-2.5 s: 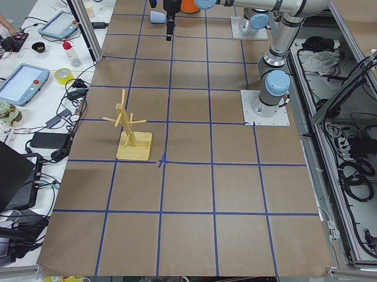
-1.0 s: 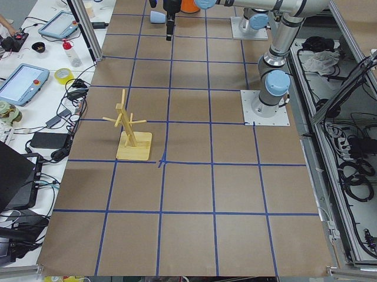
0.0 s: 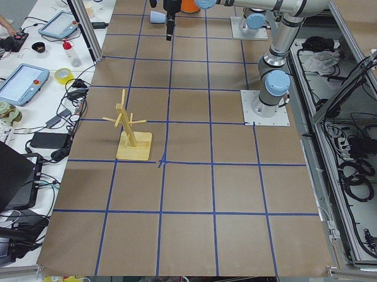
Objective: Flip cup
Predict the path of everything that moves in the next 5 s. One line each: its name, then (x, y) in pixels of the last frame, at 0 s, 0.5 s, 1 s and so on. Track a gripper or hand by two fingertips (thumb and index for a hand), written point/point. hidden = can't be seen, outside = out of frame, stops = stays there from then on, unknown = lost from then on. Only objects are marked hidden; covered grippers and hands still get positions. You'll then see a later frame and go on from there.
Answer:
light blue cup: (158, 18) (158, 18) (158, 18) (158, 18) (157, 17) (156, 15) (153, 15) (148, 24) (150, 40) (152, 55) (156, 61)
robot's right gripper: outside outside (161, 14)/(162, 7) (160, 20)/(162, 12) (157, 24)/(160, 17) (156, 23)/(158, 17) (151, 19)/(151, 13) (151, 31)/(145, 24) (155, 46)/(145, 42) (158, 58)/(147, 55) (163, 65)/(151, 63)

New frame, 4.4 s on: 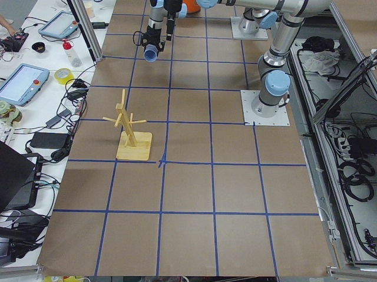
light blue cup: (151, 53) (155, 60) (157, 63) (160, 66) (161, 67) (161, 67) (161, 67) (161, 67) hidden hidden hidden
robot's left gripper: (169, 41)/(170, 30) (169, 41)/(170, 30) (169, 41)/(170, 30) (170, 40)/(170, 30) (170, 40)/(171, 30) (170, 42)/(171, 31) (167, 57)/(168, 44) (159, 72)/(160, 57) (157, 73)/(157, 58) (156, 75)/(155, 60) (158, 73)/(158, 59)
robot's right gripper: (157, 56)/(146, 53) (162, 64)/(150, 62) (166, 67)/(155, 66) (168, 66)/(154, 65) (166, 55)/(152, 50) (166, 28)/(159, 20) outside outside stops

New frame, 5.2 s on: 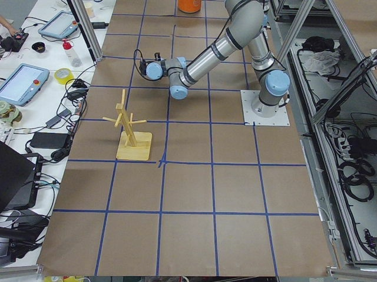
light blue cup: hidden hidden hidden hidden (153, 69) (150, 78) (145, 90) (145, 92) stops
person's hand: (17, 32)/(16, 35) (21, 22)/(23, 23) (19, 16)/(22, 17) (15, 14)/(18, 16) (20, 17)/(23, 18) (21, 13)/(24, 14) (18, 7)/(21, 8) (16, 7)/(19, 9) (13, 8)/(16, 10) (22, 17)/(25, 19) (22, 16)/(25, 18)
robot's left gripper: (160, 73)/(159, 58) (160, 69)/(159, 57) (160, 65)/(159, 60) (159, 61)/(159, 60) (155, 59)/(155, 58) (151, 72)/(151, 71) (147, 83)/(147, 83) (146, 87)/(146, 87) (146, 89)/(147, 86) (145, 80)/(149, 70) (157, 59)/(161, 48)

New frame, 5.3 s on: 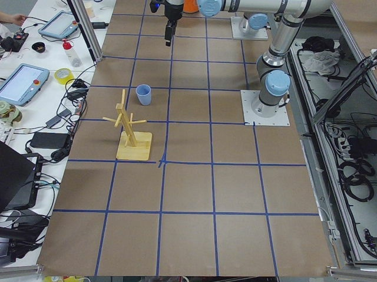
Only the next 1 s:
person's hand: (23, 16)/(26, 18) (15, 11)/(18, 13) (9, 7)/(12, 10)
robot's left gripper: (167, 47)/(171, 37) (173, 43)/(175, 32) (175, 42)/(177, 31)

